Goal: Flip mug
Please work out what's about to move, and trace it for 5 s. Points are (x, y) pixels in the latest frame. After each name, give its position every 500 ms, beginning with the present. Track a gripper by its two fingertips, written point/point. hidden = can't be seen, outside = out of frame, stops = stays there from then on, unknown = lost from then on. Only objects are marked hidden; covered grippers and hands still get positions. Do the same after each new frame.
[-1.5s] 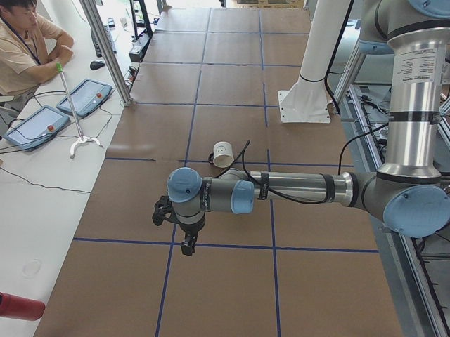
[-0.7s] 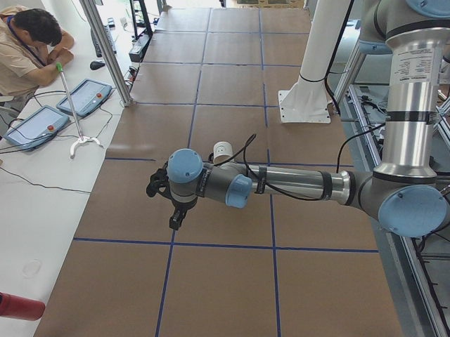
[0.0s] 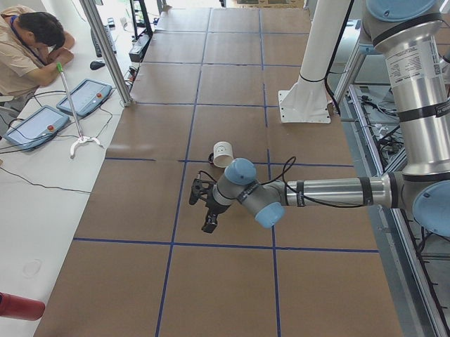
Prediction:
white mug with black handle: (222, 154) (222, 154) (222, 154) (222, 154) (222, 154) (222, 154) (222, 148) (221, 131) (219, 115) (219, 105) (220, 100)
black robot gripper: (207, 232)/(210, 229) (212, 203)/(214, 200) (217, 174)/(218, 170) (219, 160)/(220, 156) (221, 157)/(222, 153) (223, 152)/(223, 150) (223, 146)/(223, 144) (220, 128)/(221, 126) (218, 110)/(219, 108) (218, 101)/(219, 98) (218, 96)/(220, 93)

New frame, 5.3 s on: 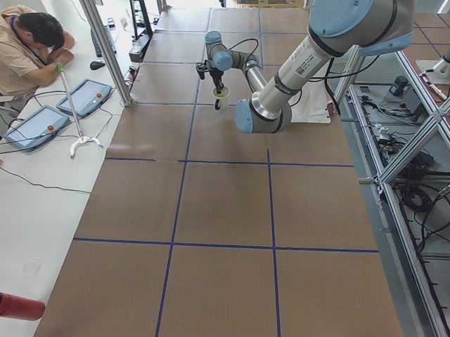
black robot gripper: (219, 93)/(221, 91) (220, 94)/(222, 91) (215, 98)/(217, 95) (202, 109)/(203, 106) (176, 172)/(170, 168) (178, 216)/(178, 212) (183, 255)/(188, 251) stops

